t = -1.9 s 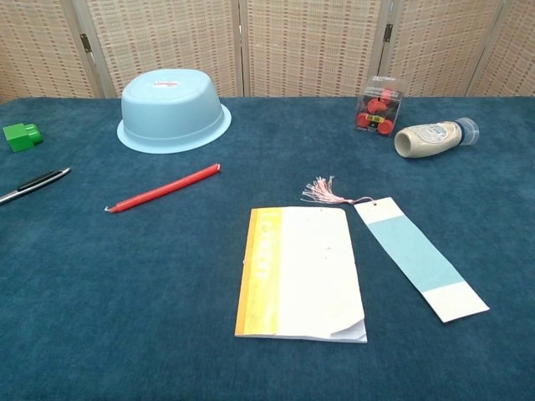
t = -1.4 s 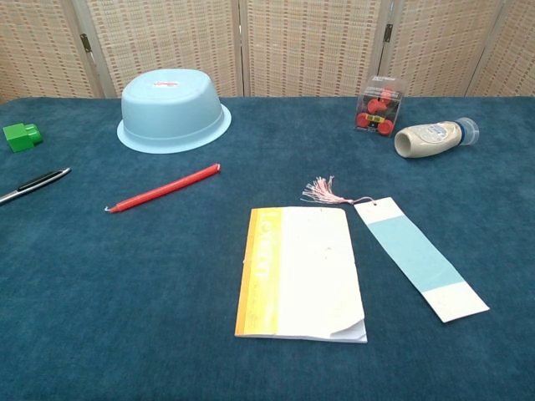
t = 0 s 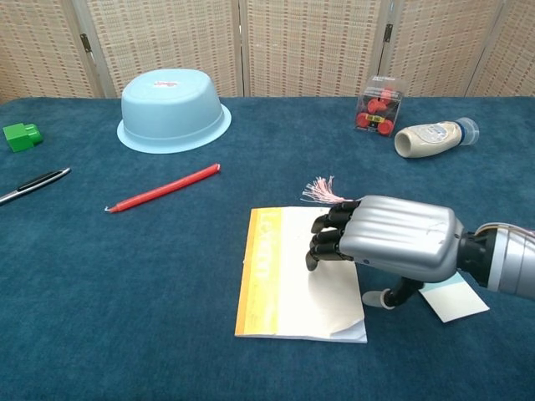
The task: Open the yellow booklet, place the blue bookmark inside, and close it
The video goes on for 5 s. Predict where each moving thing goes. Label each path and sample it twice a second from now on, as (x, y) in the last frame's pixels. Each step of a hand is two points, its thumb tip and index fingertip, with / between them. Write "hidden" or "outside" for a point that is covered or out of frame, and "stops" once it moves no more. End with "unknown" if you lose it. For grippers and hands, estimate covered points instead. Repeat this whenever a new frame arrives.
yellow and white booklet: (301, 273) (296, 272) (287, 268) (280, 266) (271, 262) (262, 257) (255, 248) (271, 245) (322, 248) (342, 247) (321, 243)
right robot hand: (364, 298)/(311, 268) (358, 301)/(303, 272) (346, 299)/(297, 275) (339, 294)/(296, 276) (328, 288)/(293, 275) (314, 280)/(290, 271) (300, 257)/(291, 254) (310, 233)/(307, 230) (365, 222)/(360, 220) (344, 210)/(340, 212) (242, 216)/(239, 219)

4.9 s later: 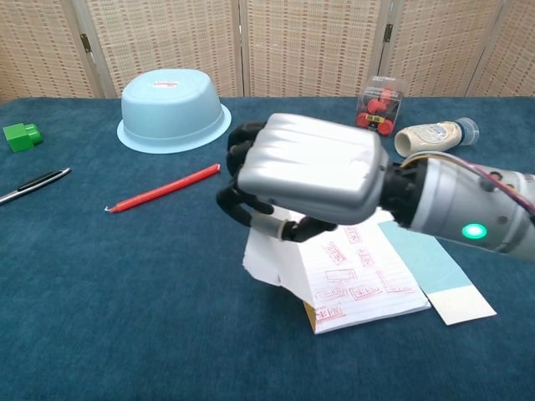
yellow and white booklet: (330, 244) (284, 240) (274, 237) (268, 238) stops
right robot hand: (253, 220)/(251, 223) (196, 199)/(194, 201) (190, 197)/(168, 182) (240, 195)/(140, 115) (378, 208)/(284, 154) (453, 248)/(356, 224) (454, 263)/(368, 238) (453, 265)/(389, 247) (445, 256)/(402, 251) (434, 254)/(396, 252) (426, 252)/(390, 251)

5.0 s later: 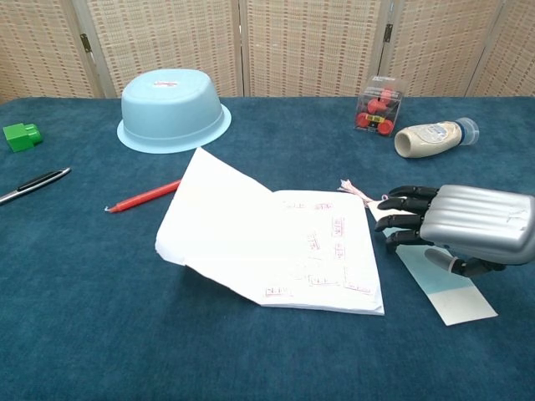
blue bookmark with pink tassel: (428, 257) (443, 254) (471, 253) (469, 253) (459, 250) (432, 240) (425, 237) stops
right robot hand: (426, 252)/(390, 251) (445, 244)/(409, 241) (494, 245)/(450, 234) (524, 279)/(453, 240) (496, 272)/(427, 238) (471, 262)/(411, 232) (453, 250)/(402, 226) (450, 251)/(398, 229) (448, 254)/(394, 231) stops

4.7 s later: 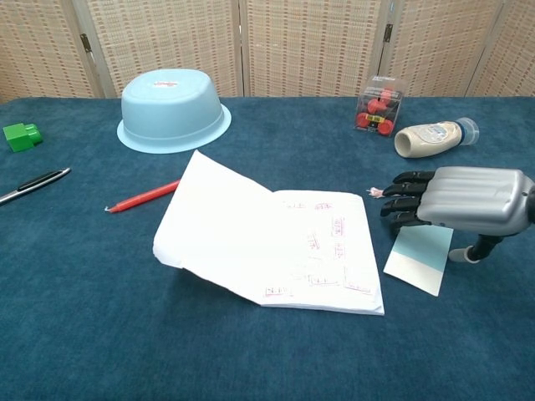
blue bookmark with pink tassel: (425, 237) (426, 236) (421, 222) (382, 212) (327, 227) (302, 242) (293, 247) (287, 246) stops
right robot hand: (449, 255)/(395, 233) (448, 253)/(396, 233) (443, 239)/(391, 219) (406, 223)/(351, 209) (354, 230)/(296, 226) (328, 242)/(270, 243) (317, 246)/(260, 246) (313, 249)/(252, 245) (312, 234)/(241, 219) (335, 238)/(255, 210) (353, 280)/(290, 270)

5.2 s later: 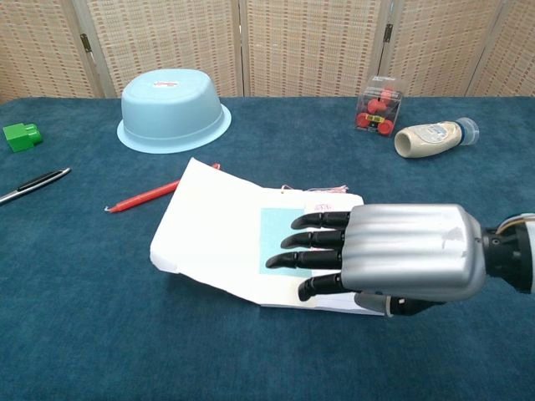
yellow and white booklet: (266, 241) (266, 241) (266, 241) (266, 241) (266, 241) (266, 241) (266, 241) (268, 237) (303, 235) (320, 243) (322, 248)
right robot hand: (356, 299)/(303, 298) (336, 319)/(284, 314) (334, 316)/(283, 307) (332, 302)/(281, 296) (383, 240)/(331, 230) (484, 166)/(428, 140) (505, 166)/(446, 134) (518, 158)/(459, 123) (532, 124)/(471, 83) (533, 107)/(479, 62) (533, 110)/(487, 65)
left robot hand: outside outside outside outside outside (14, 196)/(52, 108) (114, 212)/(159, 134) (171, 224)/(223, 140) (250, 198)/(288, 102) (288, 212)/(324, 116) (283, 229)/(320, 137)

